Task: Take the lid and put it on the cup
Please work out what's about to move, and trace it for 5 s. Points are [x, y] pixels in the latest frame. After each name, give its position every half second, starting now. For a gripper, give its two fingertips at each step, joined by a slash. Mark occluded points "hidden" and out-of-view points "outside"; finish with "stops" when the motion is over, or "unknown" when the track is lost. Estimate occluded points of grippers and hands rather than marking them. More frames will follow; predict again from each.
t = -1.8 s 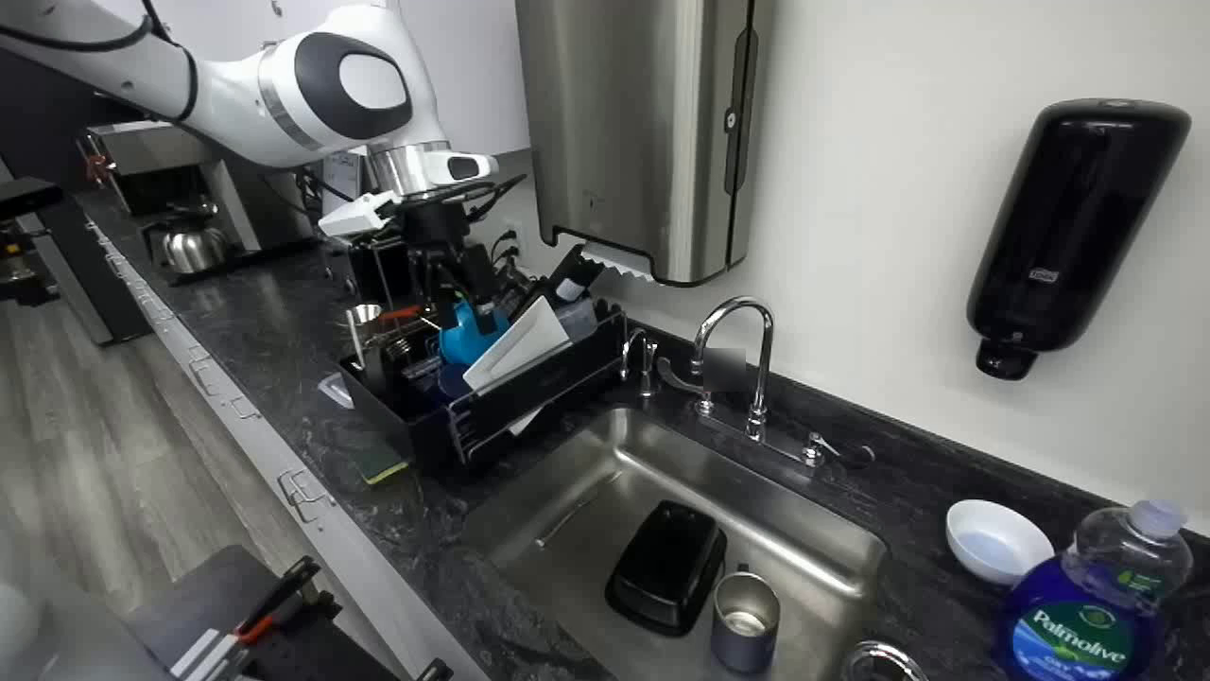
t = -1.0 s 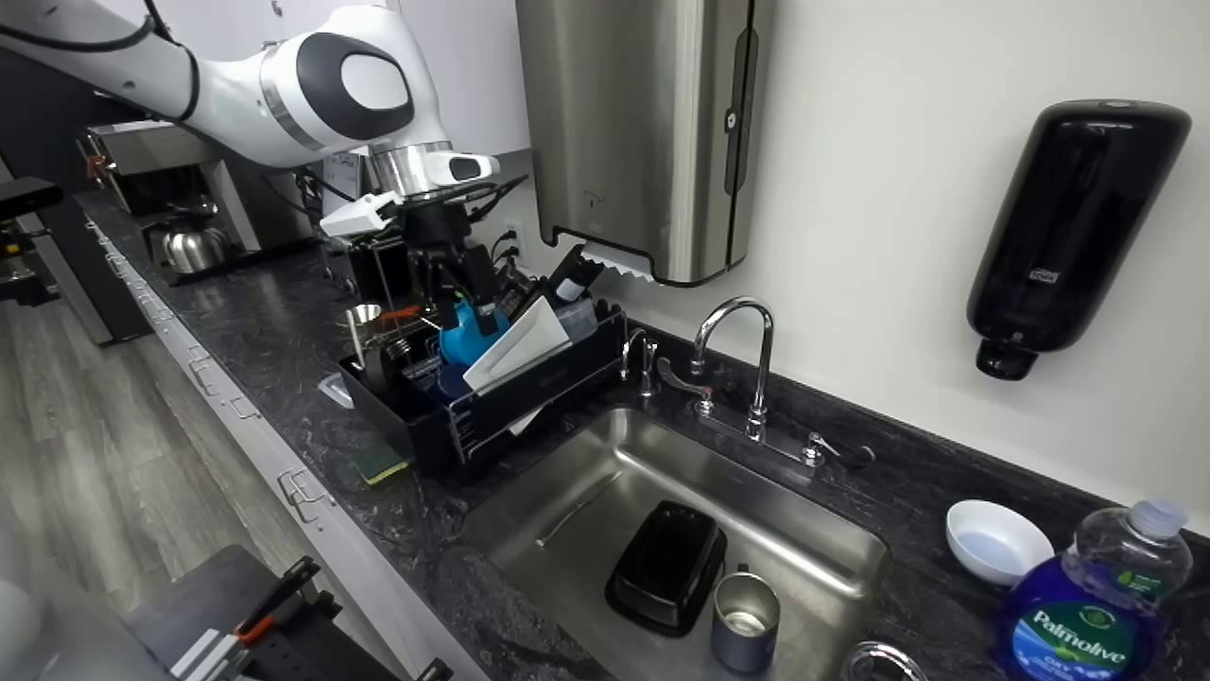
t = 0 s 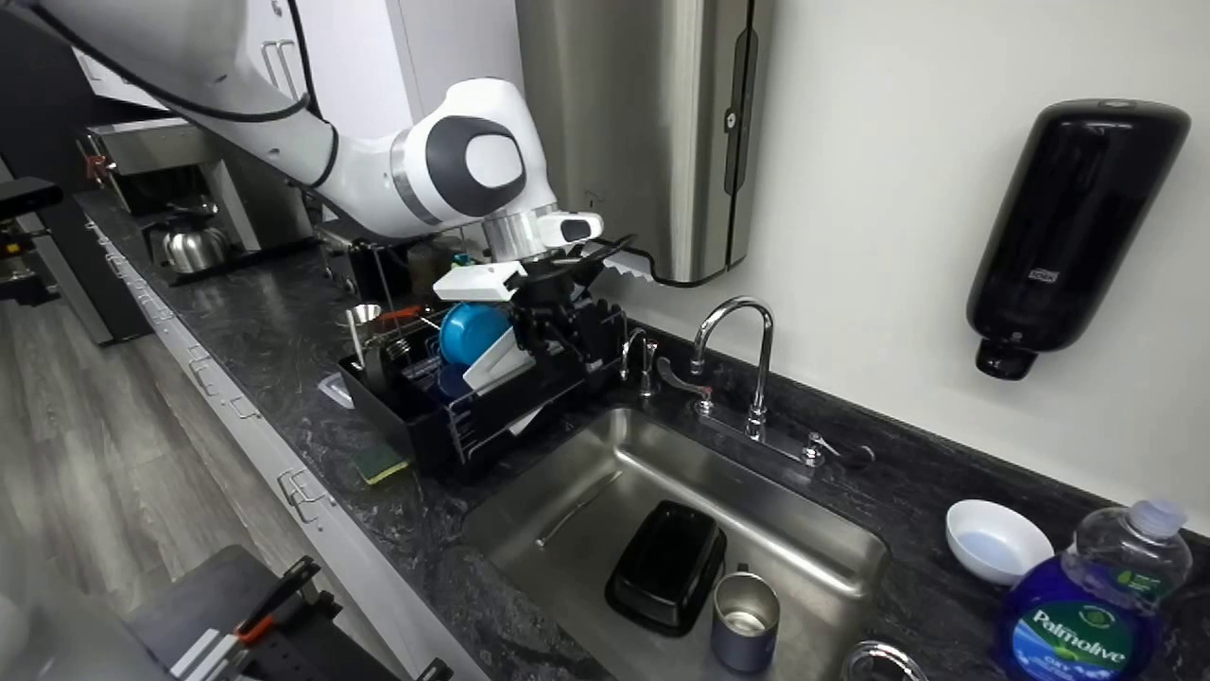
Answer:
gripper: [599, 384]/[555, 377] [657, 411]/[606, 407] [709, 452]/[649, 445] [763, 511]/[694, 499] [760, 506]/[693, 495] [780, 520]/[712, 508] [828, 551]/[755, 537] [860, 581]/[782, 562] [880, 609]/[799, 590] [902, 633]/[817, 614] [900, 647]/[816, 628]

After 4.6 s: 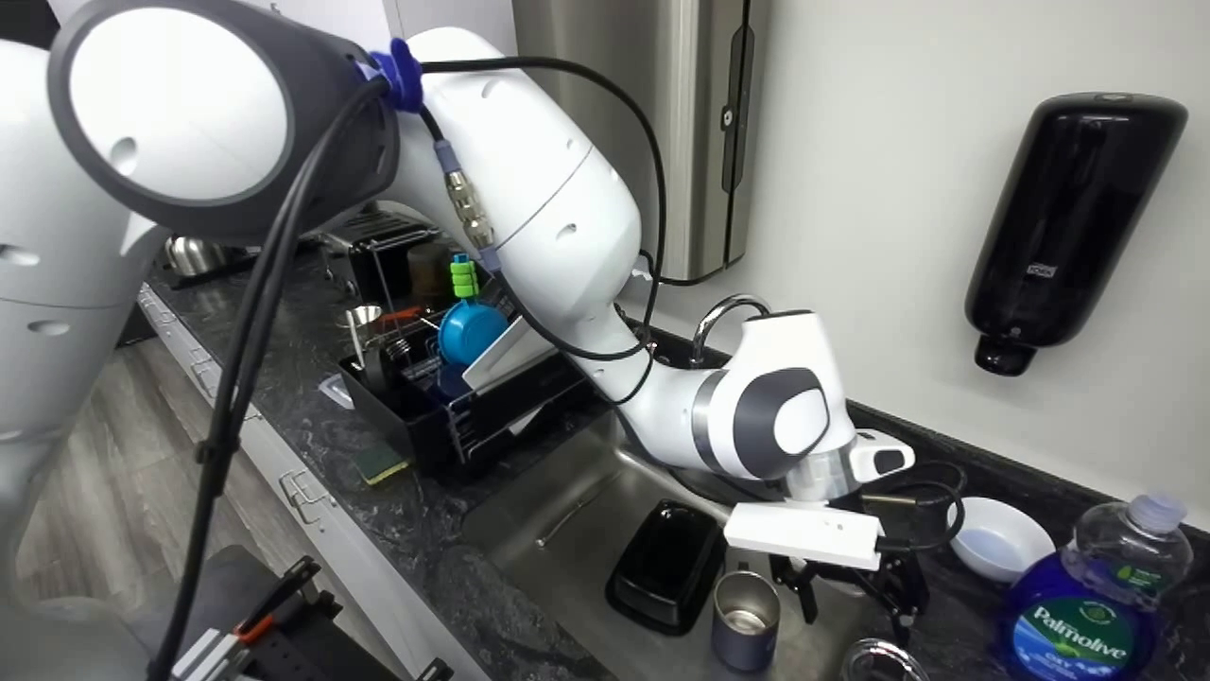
gripper: [905, 637]/[819, 618] [898, 648]/[814, 629] [890, 649]/[808, 630] [882, 656]/[801, 636] [882, 656]/[801, 636] [877, 665]/[797, 645] [882, 672]/[807, 653] [876, 670]/[842, 662] [867, 664]/[858, 662] [866, 665]/[857, 663] [847, 659]/[838, 656]

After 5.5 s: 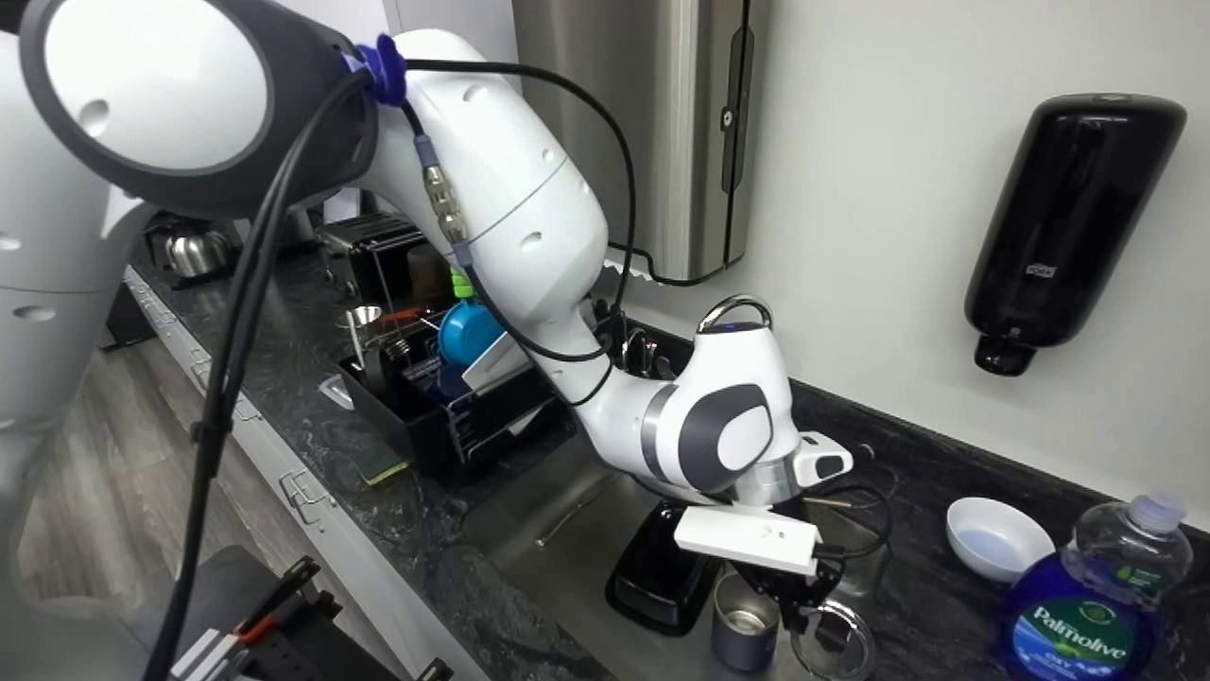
clear round lid: [832, 641] [795, 615] [784, 605] [776, 596] [769, 590] [770, 589] [768, 573] [759, 554] [751, 577] [738, 579] [740, 580]
gripper: [805, 624]/[797, 622] [770, 597]/[763, 596] [748, 577]/[741, 576] [747, 575]/[740, 574] [747, 575]/[740, 574] [747, 575]/[740, 574] [749, 561]/[742, 560] [739, 542]/[732, 542] [730, 564]/[723, 564] [720, 568]/[713, 567] [719, 570]/[713, 570]

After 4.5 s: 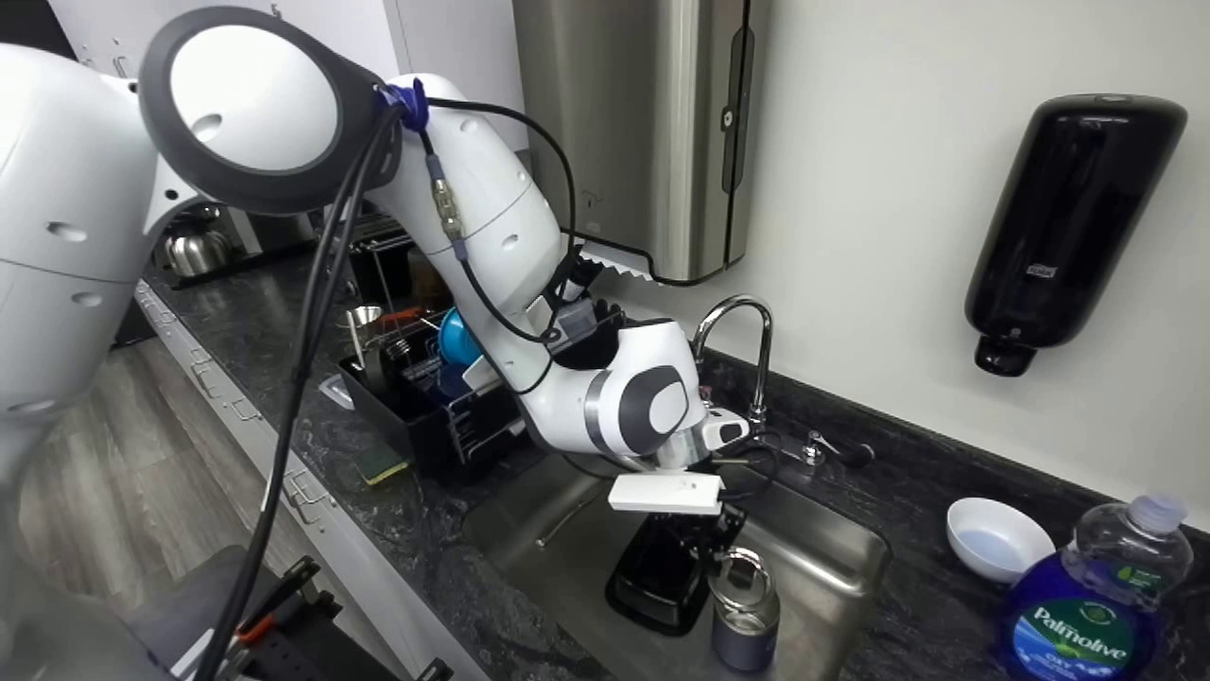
gripper: [719, 568]/[713, 567] [719, 571]/[713, 570] [723, 573]/[717, 573] [727, 575]/[720, 574] [725, 585]/[718, 584] [727, 584]/[720, 583] [734, 582]/[715, 581] [751, 576]/[701, 575] [766, 552]/[705, 553] [757, 551]/[691, 543] [757, 565]/[691, 546]

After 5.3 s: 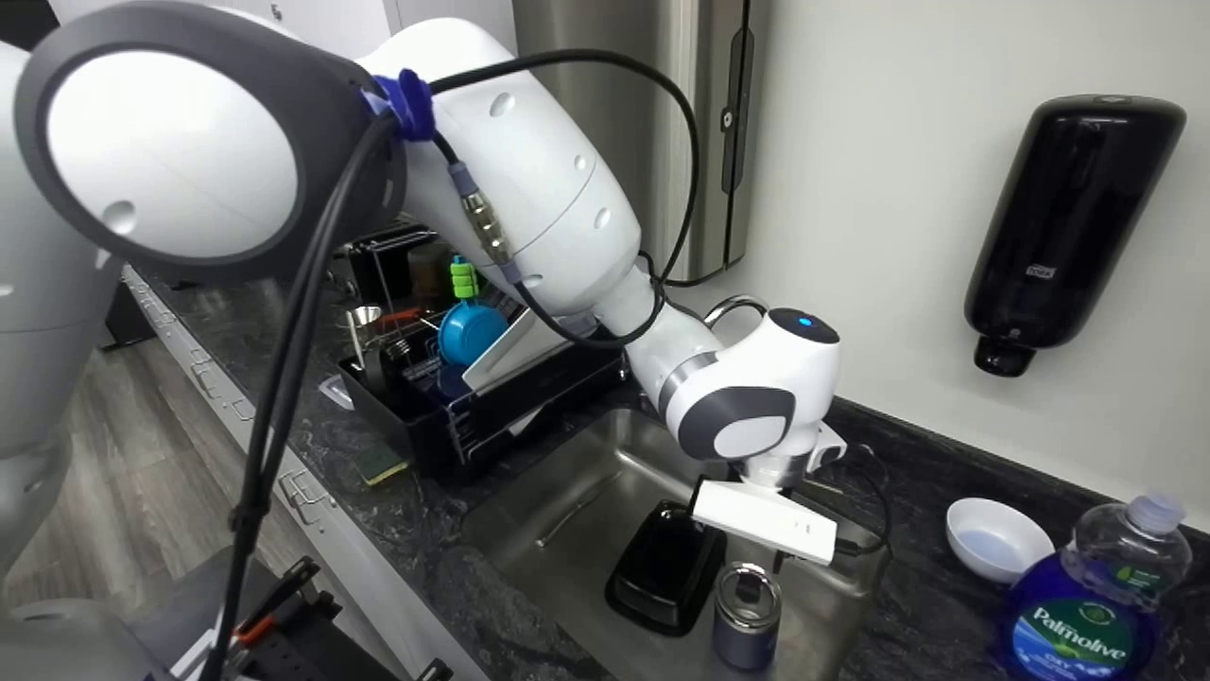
gripper: [778, 564]/[712, 543] [793, 574]/[742, 556] [767, 577]/[752, 571] [753, 569]/[752, 569] [746, 574]/[746, 574] [744, 579]/[744, 579] [752, 574]/[752, 574] [755, 572]/[754, 572] [749, 569]/[749, 569] [750, 570]/[749, 569] [759, 583]/[758, 583]

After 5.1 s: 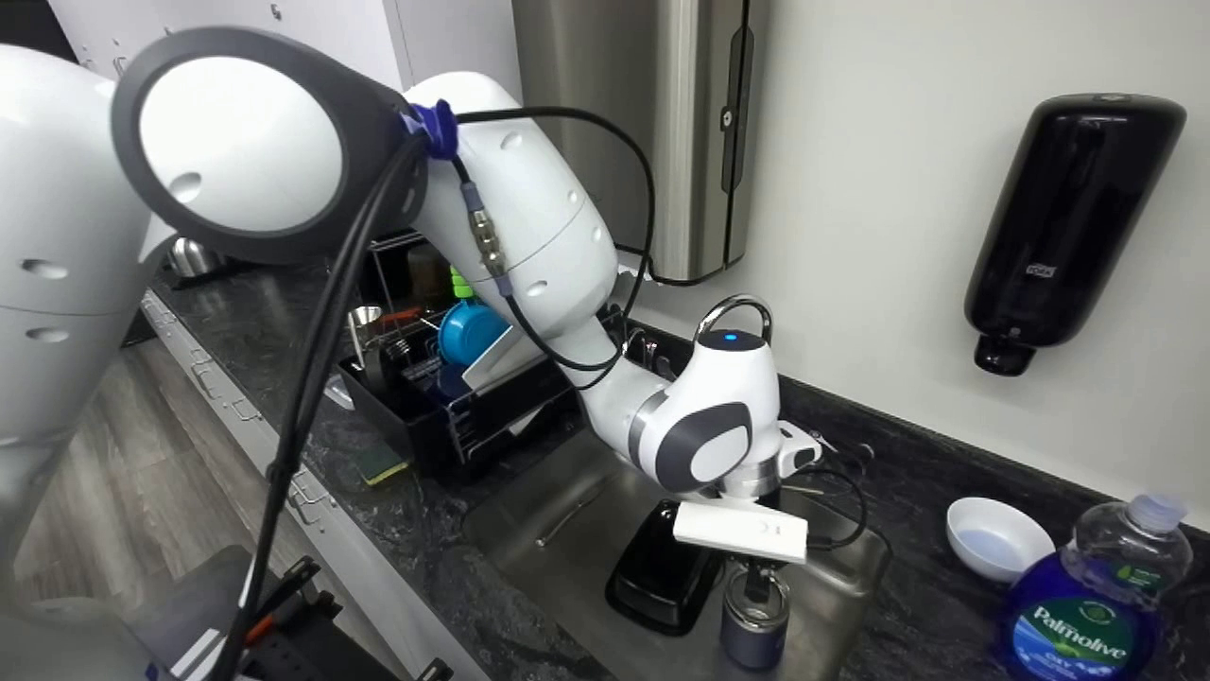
gripper: [760, 580]/[760, 580] [747, 564]/[747, 564] [730, 571]/[729, 570] [743, 568]/[742, 567] [761, 567]/[760, 567] [755, 581]/[754, 581] [755, 582]/[754, 582] [757, 580]/[756, 580] [759, 579]/[758, 579] [764, 577]/[763, 577] [756, 559]/[755, 559]

